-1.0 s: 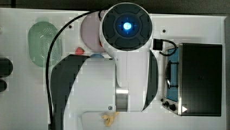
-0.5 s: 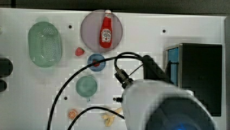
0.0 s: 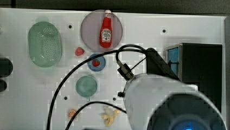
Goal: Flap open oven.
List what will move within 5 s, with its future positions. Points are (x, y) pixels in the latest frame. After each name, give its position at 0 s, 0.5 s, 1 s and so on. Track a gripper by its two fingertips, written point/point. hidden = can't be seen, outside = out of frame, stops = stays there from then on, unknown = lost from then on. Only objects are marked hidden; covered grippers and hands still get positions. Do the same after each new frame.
blue oven door with black handle: (172, 74) (172, 74) (172, 74) (172, 74) (172, 74) (172, 74) (172, 74) (168, 74) (159, 74) (155, 73) (153, 73)
gripper: (139, 90)/(130, 78) (147, 89)/(141, 82) (177, 90)/(170, 87) (193, 83)/(186, 81) (182, 80)/(176, 79) (179, 79)/(173, 78) (179, 77)/(173, 77) (169, 74)/(163, 75) (149, 73)/(144, 74) (139, 77)/(136, 78) (138, 77)/(135, 77)

